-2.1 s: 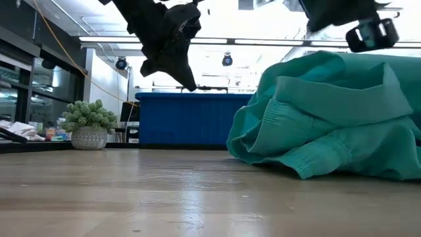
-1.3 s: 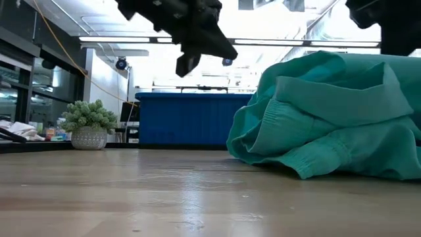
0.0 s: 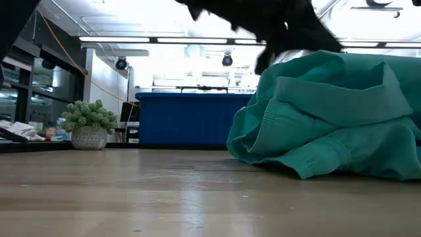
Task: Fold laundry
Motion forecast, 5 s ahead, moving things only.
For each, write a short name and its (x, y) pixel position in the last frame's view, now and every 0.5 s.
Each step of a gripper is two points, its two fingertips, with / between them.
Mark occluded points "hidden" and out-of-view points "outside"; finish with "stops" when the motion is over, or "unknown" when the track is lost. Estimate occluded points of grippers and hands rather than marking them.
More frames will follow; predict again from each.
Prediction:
teal shorts: (342, 117) (309, 135) (229, 133) (194, 132) (197, 130) (216, 130) (216, 130) (212, 130) (193, 133) (167, 135) (158, 135)
left gripper: (332, 61)/(343, 50) (227, 128)/(247, 125) (194, 128)/(205, 127) (171, 127)/(180, 126) (173, 122)/(182, 121) (182, 126)/(192, 124) (188, 128)/(197, 127) (190, 131)/(199, 129) (181, 131)/(189, 130) (165, 133)/(173, 132) (160, 128)/(171, 125)
right gripper: outside outside outside (403, 33)/(406, 37) (400, 31)/(404, 36) (399, 31)/(402, 36) (398, 31)/(402, 36) (396, 31)/(399, 36) (386, 33)/(390, 38) (384, 33)/(388, 37) (384, 31)/(388, 35)

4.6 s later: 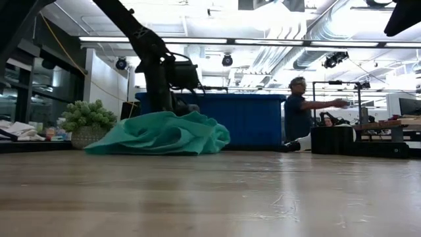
left gripper: (161, 134)/(170, 132) (159, 126)/(171, 124) (164, 104)/(176, 100) (180, 60)/(187, 54) (175, 32)/(182, 21) (160, 40)/(169, 29) (150, 59)/(161, 50) (143, 80)/(153, 72) (135, 100)/(146, 94) (137, 106)/(148, 100) (138, 105)/(146, 100)
right gripper: (384, 32)/(388, 36) (384, 31)/(388, 35) (382, 29)/(386, 33) (377, 25)/(381, 29) (315, 10)/(325, 6) (277, 20)/(270, 3) (272, 27)/(267, 15) (273, 32)/(276, 28) (274, 37)/(285, 41) (273, 71)/(285, 73) (272, 87)/(282, 89)

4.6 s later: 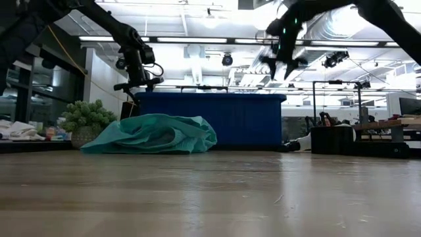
blue plastic bin: (210, 120) (210, 120) (209, 120) (209, 118) (210, 107) (211, 99) (214, 100) (218, 101) stops
left gripper: (138, 106)/(149, 100) (137, 105)/(146, 101) (137, 104)/(143, 101) (136, 100)/(140, 99) (134, 85)/(138, 84) (132, 74)/(137, 73) (129, 77)/(140, 75) (127, 80)/(142, 77) (124, 75)/(140, 73) (146, 56)/(159, 54) (163, 66)/(176, 64)
right gripper: (272, 80)/(284, 80) (272, 89)/(282, 91) (271, 98)/(280, 102) (273, 103)/(280, 108) (281, 90)/(287, 93) (289, 78)/(295, 81) (291, 73)/(302, 75) (294, 69)/(308, 70) (294, 61)/(309, 62) (268, 46)/(281, 50) (246, 58)/(261, 61)

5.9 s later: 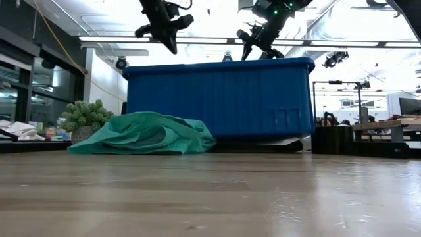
dark green button shirt: hidden hidden hidden hidden hidden hidden hidden (246, 40) (253, 30) (245, 28) (244, 30)
left gripper: (174, 54)/(176, 53) (168, 68)/(170, 67) (167, 71)/(169, 70) (168, 71)/(171, 71) (169, 71)/(172, 70) (170, 70)/(172, 70) (169, 71)/(172, 70) (166, 74)/(169, 73) (166, 74)/(170, 73) (178, 60)/(182, 58) (188, 29)/(191, 28)
right gripper: (242, 61)/(258, 65) (242, 61)/(258, 65) (239, 65)/(257, 70) (236, 80)/(255, 86) (236, 100)/(250, 104) (239, 100)/(246, 102) (248, 53)/(252, 55) (258, 5)/(262, 7) outside outside outside

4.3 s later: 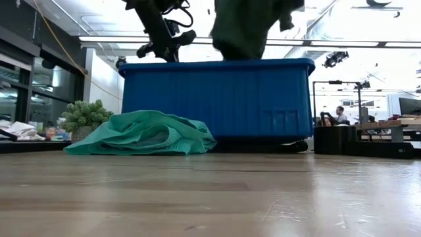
dark green button shirt: (245, 28) (244, 30) (243, 32) (243, 32) (243, 33) (242, 36) (236, 42) (229, 41) (240, 20) (261, 1) (279, 15)
left gripper: (174, 70)/(179, 68) (185, 39)/(188, 38) (195, 9)/(197, 8) (209, 12)/(211, 9) (220, 12)/(221, 8) (226, 9)/(229, 5) (224, 4)/(227, 2) (209, 1)/(212, 0) outside outside outside
right gripper: outside outside outside outside outside outside (243, 13)/(252, 21) (248, 19)/(256, 28) (250, 3)/(258, 9) outside outside

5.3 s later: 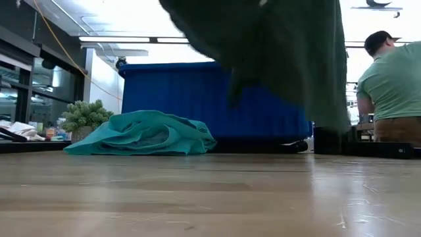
dark green button shirt: (273, 36) (280, 57) (285, 60) (278, 58) (289, 69) (324, 95) (338, 113) (308, 108) (304, 111) (327, 120) (332, 122)
left gripper: outside outside outside outside outside outside (189, 3)/(188, 0) (191, 1)/(189, 0) (188, 3)/(185, 0) (187, 6)/(182, 1) (176, 59)/(183, 55)
right gripper: outside outside outside outside outside (349, 26)/(354, 27) (335, 37)/(340, 38) (312, 29)/(318, 31) (301, 26)/(308, 33) (299, 32)/(305, 43) (272, 67)/(283, 65)

